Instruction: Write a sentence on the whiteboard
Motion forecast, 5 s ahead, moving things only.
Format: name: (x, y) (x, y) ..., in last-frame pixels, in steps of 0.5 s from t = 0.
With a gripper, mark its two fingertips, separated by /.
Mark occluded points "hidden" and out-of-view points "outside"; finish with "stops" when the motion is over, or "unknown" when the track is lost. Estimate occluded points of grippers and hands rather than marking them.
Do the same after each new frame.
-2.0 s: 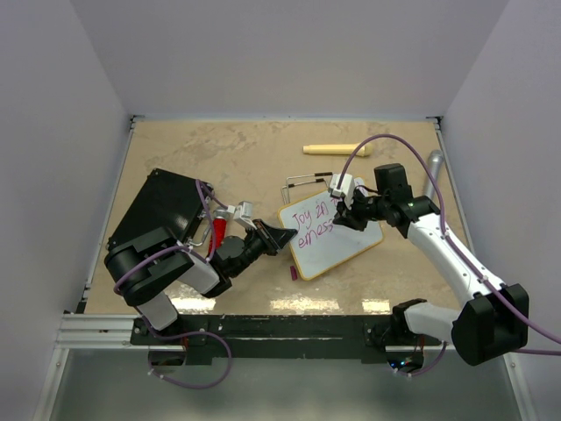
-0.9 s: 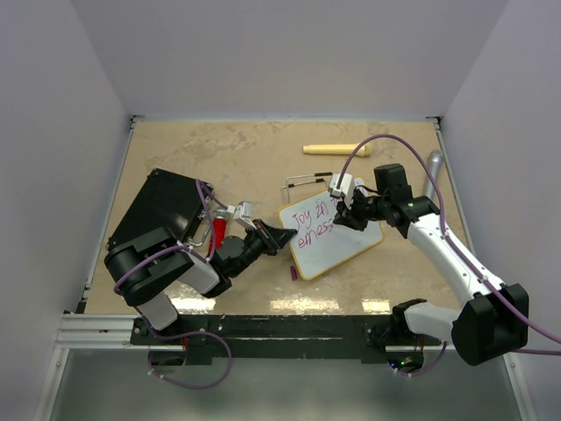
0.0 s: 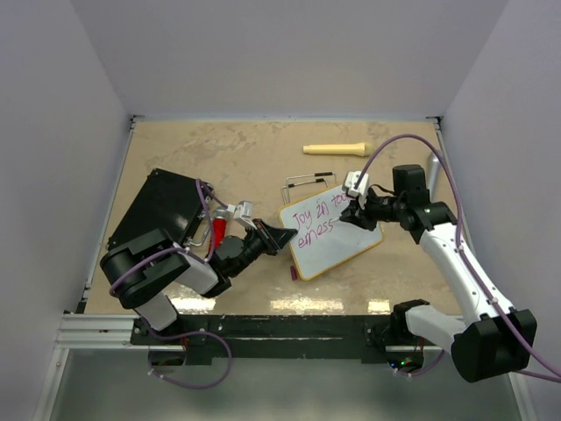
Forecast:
yellow-framed whiteboard: (331, 228) (330, 229) (330, 229) (330, 229) (330, 229) (330, 229) (329, 230) (326, 227) (323, 225) (323, 220) (325, 214)
white marker pen: (347, 218) (351, 212) (351, 212) (351, 212) (351, 212) (354, 213) (357, 214) (353, 214) (353, 202) stops
robot's left gripper: (295, 230)/(295, 230) (294, 231)/(295, 231) (294, 231)/(295, 231) (294, 231)/(295, 231) (295, 231)/(295, 231) (294, 232)/(294, 232) (293, 232)/(293, 232) (289, 228)/(290, 228) (287, 225)/(288, 225) (289, 219)/(289, 219) (292, 212)/(293, 212)
robot's right gripper: (341, 216)/(342, 214) (345, 211)/(346, 208) (345, 211)/(346, 208) (345, 211)/(346, 208) (345, 212)/(346, 210) (352, 210)/(353, 207) (352, 212)/(353, 209) (350, 214)/(351, 211) (352, 200)/(352, 197) stops

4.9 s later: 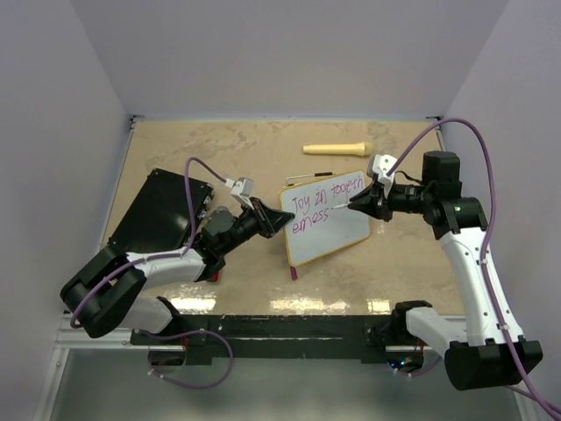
yellow-framed whiteboard: (325, 216) (325, 198) (320, 188) (314, 185) (316, 181) (321, 205) (326, 227) stops
white marker pen: (351, 204) (349, 204) (348, 201) (347, 202) (348, 203) (350, 207) (352, 210) (352, 214) stops
robot's left gripper: (292, 213)/(292, 213) (292, 198)/(292, 198) (283, 185)/(283, 185) (277, 183)/(277, 183) (277, 175)/(277, 175) (287, 204)/(287, 205) (290, 224)/(290, 224) stops
robot's right gripper: (350, 203)/(351, 200) (349, 203)/(350, 200) (349, 199)/(350, 196) (348, 201)/(348, 198) (347, 201)/(348, 198) (350, 197)/(351, 194) (351, 210)/(352, 207) (350, 213)/(351, 210) stops

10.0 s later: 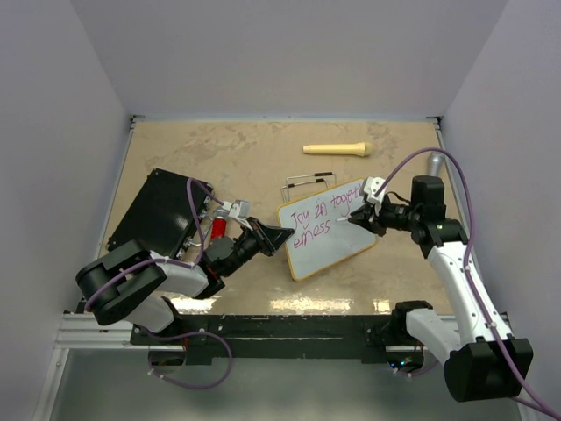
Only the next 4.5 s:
white marker pen: (355, 218) (353, 219) (352, 219) (352, 218) (352, 216) (352, 215) (352, 216) (352, 214) (352, 211) (352, 207)
robot's left gripper: (292, 229)/(292, 229) (292, 229)/(292, 229) (292, 229)/(292, 229) (291, 228)/(292, 228) (291, 228)/(292, 228) (292, 223)/(292, 223) (289, 220)/(289, 220) (289, 218)/(289, 218) stops
robot's right gripper: (350, 217)/(351, 214) (349, 218)/(350, 215) (348, 218)/(349, 215) (348, 218)/(349, 215) (349, 214)/(350, 211) (349, 214)/(350, 211) (348, 215)/(349, 212) (348, 213)/(349, 210) (347, 210)/(348, 207) (349, 203)/(350, 201)

